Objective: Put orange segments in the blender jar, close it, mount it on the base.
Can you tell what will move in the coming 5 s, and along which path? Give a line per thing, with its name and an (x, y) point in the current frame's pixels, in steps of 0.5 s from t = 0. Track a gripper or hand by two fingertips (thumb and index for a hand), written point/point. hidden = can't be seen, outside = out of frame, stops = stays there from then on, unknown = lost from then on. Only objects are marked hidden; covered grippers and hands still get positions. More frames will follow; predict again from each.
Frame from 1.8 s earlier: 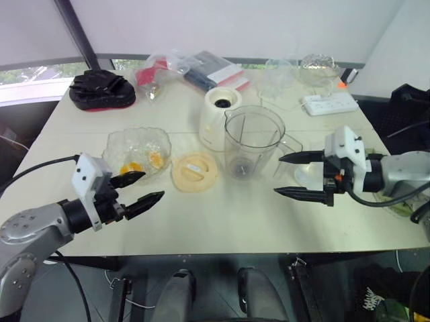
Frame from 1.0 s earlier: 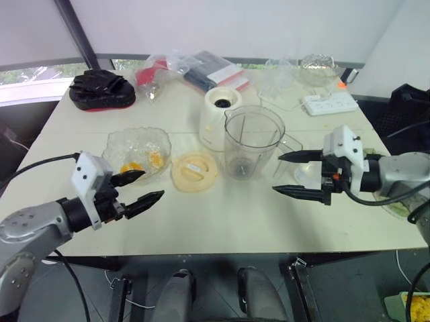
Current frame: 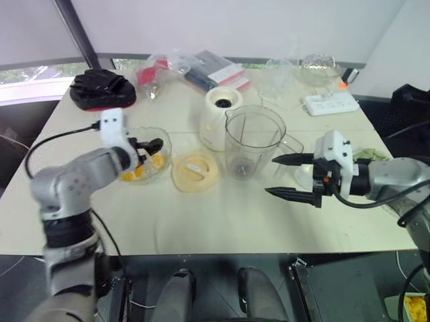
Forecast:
peeled orange segment: (157, 160) (157, 160) (157, 160) (157, 160) (157, 160) (157, 160) (155, 159) (164, 92) (215, 82) (254, 126) (241, 164)
left gripper: (140, 140)/(163, 142) (134, 145)/(155, 147) (135, 149)/(154, 148) (142, 155)/(161, 150) (146, 158)/(165, 152) (153, 160)/(167, 154) (152, 159)/(164, 154) (162, 86)/(170, 87) (217, 74)/(222, 77) (261, 100)/(269, 107) (243, 96)/(257, 107)
right gripper: (271, 160)/(265, 189) (271, 163)/(265, 192) (273, 163)/(266, 192) (274, 162)/(266, 191) (274, 162)/(265, 191) (271, 162)/(262, 191) (270, 160)/(261, 189) (267, 163)/(257, 191) (275, 172)/(260, 197) (286, 180)/(265, 202) (295, 187)/(272, 207)

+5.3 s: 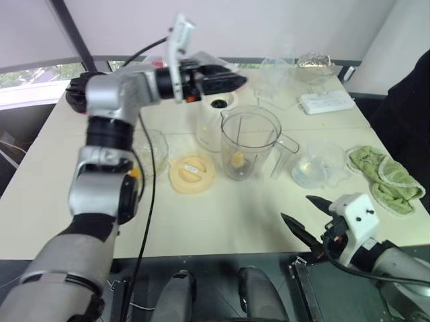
clear plastic measuring cup: (322, 165) (322, 165) (322, 165) (322, 165) (322, 165) (322, 165) (322, 165) (322, 165) (322, 158) (334, 129) (330, 110)
left gripper: (232, 70)/(247, 80) (197, 144)/(212, 164) (203, 165)/(219, 186) (198, 172)/(213, 193) (199, 175)/(214, 198) (199, 177)/(214, 201) (200, 178)/(215, 203) (198, 178)/(213, 204) (198, 175)/(213, 201) (198, 170)/(214, 193) (198, 167)/(216, 188)
right gripper: (306, 196)/(281, 213) (349, 187)/(316, 195) (367, 184)/(331, 187) (373, 180)/(337, 181) (374, 177)/(340, 176) (370, 175)/(338, 175) (354, 173)/(339, 172) (350, 170)/(342, 170) (351, 166)/(344, 166) (366, 136)/(358, 137) (364, 110)/(357, 112)

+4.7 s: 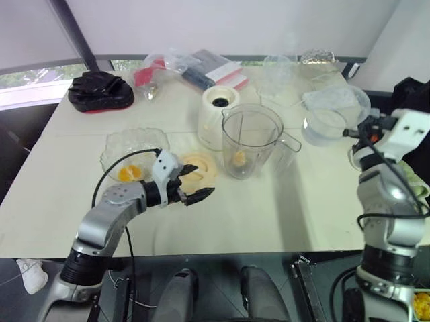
clear plastic measuring cup: (337, 114) (325, 107) (314, 100) (305, 95) (303, 93) (301, 94) (306, 96) (327, 101) (343, 138) (332, 148) (326, 154)
left gripper: (198, 167)/(215, 188) (198, 167)/(216, 187) (199, 168)/(217, 187) (200, 167)/(219, 187) (201, 167)/(220, 187) (202, 167)/(220, 187) (203, 167)/(221, 187) (203, 167)/(221, 187) (200, 158)/(219, 178) (195, 158)/(216, 176) (192, 160)/(213, 177)
right gripper: (372, 119)/(365, 121) (359, 104)/(352, 106) (346, 88)/(340, 92) (337, 76)/(331, 81) (334, 72)/(329, 78) (331, 74)/(327, 80) (339, 81)/(333, 86) (365, 101)/(358, 103) (367, 148)/(359, 148) (366, 155)/(353, 154) (368, 166)/(347, 163)

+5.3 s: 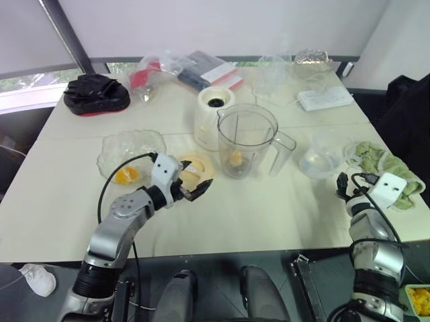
pale orange blender lid: (191, 172) (191, 172) (195, 172) (195, 172) (195, 172) (194, 172) (194, 172) (196, 170) (200, 175) (201, 169) (200, 160)
clear blender jar: (246, 140) (246, 140) (253, 142) stops
left gripper: (191, 162)/(213, 179) (188, 152)/(208, 171) (177, 145)/(182, 172) (192, 156)/(187, 181) (200, 160)/(193, 181) (197, 163)/(191, 176) (193, 165)/(190, 171) (195, 163)/(193, 170) (199, 166)/(198, 175) (198, 161)/(196, 171) (196, 152)/(195, 163)
right gripper: (373, 176)/(343, 172) (347, 186)/(319, 188) (303, 177)/(280, 193) (290, 180)/(266, 197) (297, 177)/(271, 194) (300, 171)/(274, 189) (302, 169)/(275, 186) (304, 165)/(276, 180) (308, 166)/(278, 176) (308, 157)/(277, 160) (303, 151)/(279, 153)

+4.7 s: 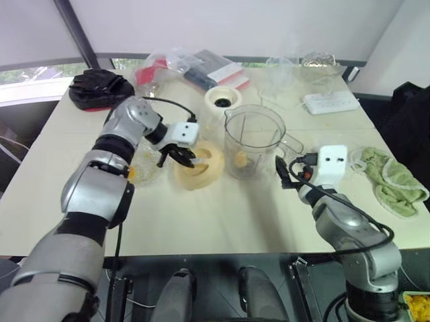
peeled orange segment: (241, 159) (240, 162) (240, 164) (237, 164) (240, 163) (239, 164) (226, 165) (218, 168) (221, 171) stops
clear plastic measuring cup: (331, 157) (331, 157) (327, 155) (325, 154) (326, 155) (327, 155) (324, 154) (322, 154) (324, 155) stops
pale orange blender lid: (200, 165) (200, 157) (195, 157) (191, 118) (216, 113) (232, 106) (233, 102) (231, 108) (231, 123) (227, 136) (224, 144)
clear blender jar: (253, 142) (253, 144) (253, 145) (250, 144) (254, 144) (253, 144) (237, 145) (227, 147) (230, 150) stops
small bright orange item: hidden hidden hidden hidden hidden hidden hidden hidden (367, 70) (335, 76) (329, 82)
left gripper: (196, 158)/(194, 168) (196, 149)/(195, 160) (190, 149)/(189, 160) (185, 111)/(183, 122) (213, 104)/(210, 116) (229, 98)/(226, 110) (230, 93)/(227, 107) (228, 99)/(224, 113) (229, 113)/(224, 125) (226, 125)/(221, 137) (222, 134)/(218, 145)
right gripper: (308, 154)/(277, 156) (300, 150)/(281, 151) (293, 146)/(284, 147) (290, 144)/(282, 146) (294, 148)/(286, 148) (292, 149)/(284, 150) (277, 146)/(269, 147) (269, 145)/(261, 146) (271, 149)/(263, 150) stops
human hand: outside outside outside outside outside outside outside outside (370, 68)/(363, 73) (339, 73)/(336, 80) outside

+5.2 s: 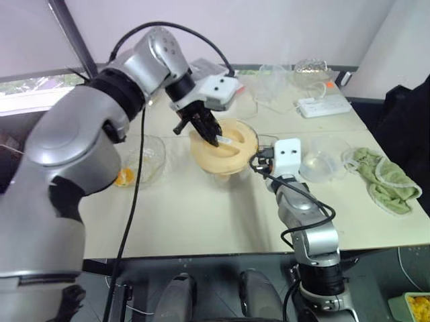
peeled orange segment: (222, 174) (226, 175) (227, 176) (230, 176) (231, 177) stops
clear plastic measuring cup: (325, 159) (329, 162) (330, 163) (332, 164) (332, 164) (332, 164) (332, 164) (333, 165) stops
pale orange blender lid: (224, 146) (226, 139) (230, 138) (236, 138) (239, 140) (239, 148) (237, 149) (237, 150) (239, 149) (239, 146) (241, 145)
clear blender jar: (229, 153) (232, 154) (234, 154) (238, 155) (240, 156) (239, 158) (238, 158) (239, 159) (239, 159) stops
small bright orange item: (329, 85) (333, 88) (335, 89) (337, 89) (338, 89) (336, 88) (336, 88) (338, 89) (341, 92) stops
left gripper: (222, 135)/(218, 147) (224, 129)/(220, 140) (227, 127)/(224, 138) (234, 127)/(231, 138) (237, 130)/(235, 141) (238, 137)/(235, 148) (236, 139)/(232, 150) (238, 140)/(231, 150) (238, 139)/(233, 150) (238, 136)/(235, 148) (239, 134)/(237, 146)
right gripper: (270, 152)/(262, 154) (273, 153)/(265, 154) (275, 155)/(267, 156) (279, 158)/(271, 160) (280, 159)/(272, 160) (280, 160)/(272, 162) (279, 160)/(271, 162) (279, 162)/(271, 163) (280, 161)/(272, 163) (280, 159)/(272, 161) (282, 158)/(273, 159)

